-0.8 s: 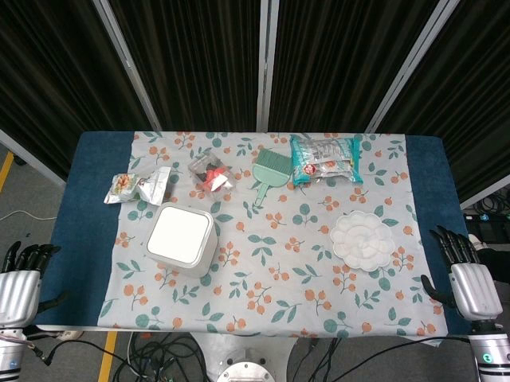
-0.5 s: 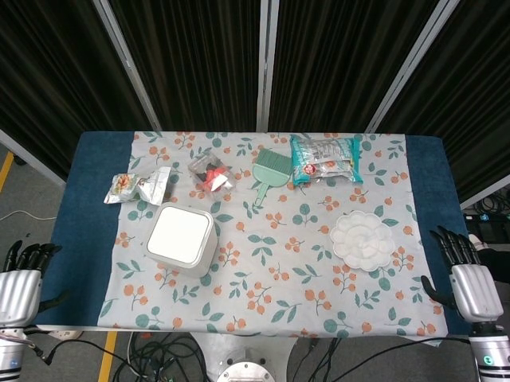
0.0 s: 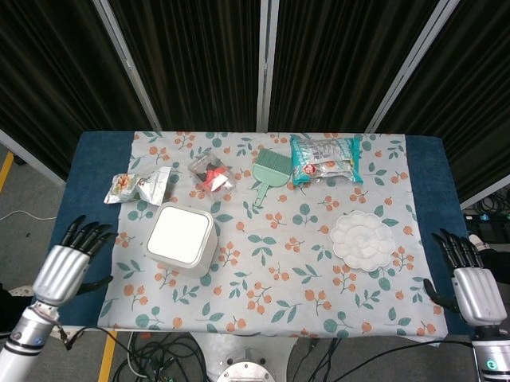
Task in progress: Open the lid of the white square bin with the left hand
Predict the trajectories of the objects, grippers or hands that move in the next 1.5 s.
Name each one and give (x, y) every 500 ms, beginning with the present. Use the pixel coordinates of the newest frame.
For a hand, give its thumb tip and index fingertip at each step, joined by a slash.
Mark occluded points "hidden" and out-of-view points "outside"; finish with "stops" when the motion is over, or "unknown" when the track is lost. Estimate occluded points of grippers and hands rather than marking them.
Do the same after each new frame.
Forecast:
left robot hand: (112, 278)/(117, 234) (135, 279)/(149, 238) (148, 276)/(166, 236) (124, 262)/(131, 217)

